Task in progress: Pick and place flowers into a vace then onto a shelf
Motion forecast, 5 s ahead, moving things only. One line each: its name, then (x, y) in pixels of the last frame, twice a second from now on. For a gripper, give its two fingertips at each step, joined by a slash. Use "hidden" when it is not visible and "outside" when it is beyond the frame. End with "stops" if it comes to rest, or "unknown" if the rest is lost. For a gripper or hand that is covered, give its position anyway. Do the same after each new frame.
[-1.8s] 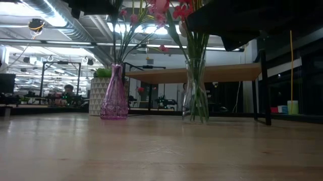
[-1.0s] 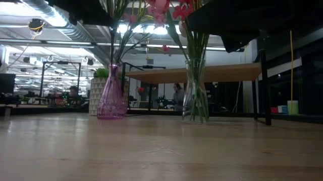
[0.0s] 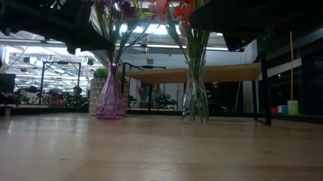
robot's left gripper: (113, 46)/(113, 46) (112, 49)/(113, 48) (111, 48)/(115, 45) (101, 41)/(102, 37) (79, 36)/(74, 32) (73, 35)/(73, 35) (71, 36)/(71, 36) (74, 37)/(74, 37) (84, 51)/(83, 51) (84, 54)/(84, 54) (83, 55)/(83, 54)
robot's right gripper: (191, 20)/(191, 21) (188, 22)/(188, 22) (189, 22)/(188, 23) (189, 24)/(189, 24) outside (244, 22)/(244, 22) (247, 38)/(246, 39) (238, 42)/(237, 43) (226, 47)/(223, 56) (219, 60)/(219, 68) (199, 68)/(203, 72)

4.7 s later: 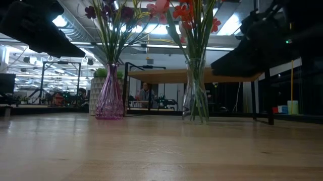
clear glass vase with orange flowers: (195, 68) (192, 68) (190, 68) (195, 60) (203, 51) (210, 42) (214, 28) (217, 14) (220, 9) (224, 18) (227, 28)
robot's right gripper: (212, 66)/(214, 73) (190, 76)/(196, 77) (180, 75)/(188, 77) (181, 76)/(186, 78) (184, 68)/(188, 71) (200, 50)/(202, 56) (215, 17)/(214, 26) outside outside/(215, 3) (217, 12)/(217, 17) (223, 28)/(224, 31)

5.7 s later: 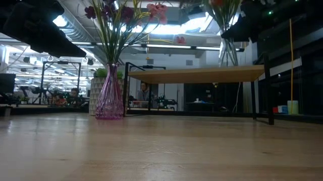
robot's left gripper: (85, 55)/(85, 54) (85, 55)/(85, 54) (85, 55)/(85, 54) (85, 55)/(85, 54) (85, 55)/(85, 54) (89, 54)/(89, 52) (89, 54)/(89, 52) (92, 67)/(94, 66) (105, 72)/(108, 72) (114, 76)/(116, 74) (117, 77)/(118, 77)
robot's right gripper: (223, 36)/(225, 39) (222, 39)/(224, 43) (222, 40)/(225, 46) (224, 37)/(228, 44) (237, 33)/(241, 40) (240, 27)/(239, 27) (231, 19)/(231, 19) (218, 24)/(218, 24) (213, 34)/(213, 34) stops

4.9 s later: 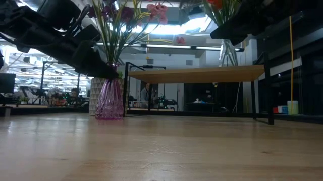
purple glass vase: (110, 93) (117, 77) (125, 62) (132, 48) (141, 39) (153, 45) (159, 49) (162, 54) stops
dark purple flower bunch: (113, 43) (118, 29) (123, 14) (128, 5) (136, 2) (149, 7) (156, 12) (161, 16) (164, 18) stops
pink flower bunch: (131, 44) (133, 30) (135, 15) (138, 6) (145, 3) (159, 8) (166, 13) (172, 17) (174, 20) stops
robot's left gripper: (117, 77)/(118, 77) (119, 75)/(118, 74) (122, 58)/(122, 55) (138, 19)/(138, 15) (138, 24)/(141, 22) (154, 32)/(157, 31) (161, 41)/(164, 40) (162, 43)/(165, 42) (165, 44)/(168, 43) (164, 44)/(169, 42) (145, 24)/(147, 23)
robot's right gripper: (212, 35)/(212, 35) (212, 35)/(212, 35) (213, 35)/(213, 35) (212, 35)/(212, 35) (209, 42)/(209, 43) stops

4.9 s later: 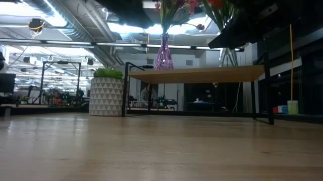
robot's left gripper: (152, 28)/(155, 26) (121, 6)/(121, 6) (100, 26)/(100, 26) (90, 32)/(90, 32) (89, 39)/(89, 39) (89, 46)/(89, 46) stops
robot's right gripper: (210, 45)/(210, 45) (221, 19)/(221, 19) (229, 17)/(229, 17) (247, 18)/(247, 19) (262, 23)/(262, 23) (263, 26)/(263, 26) (263, 30)/(263, 30) (263, 31)/(263, 31) (268, 41)/(268, 41) stops

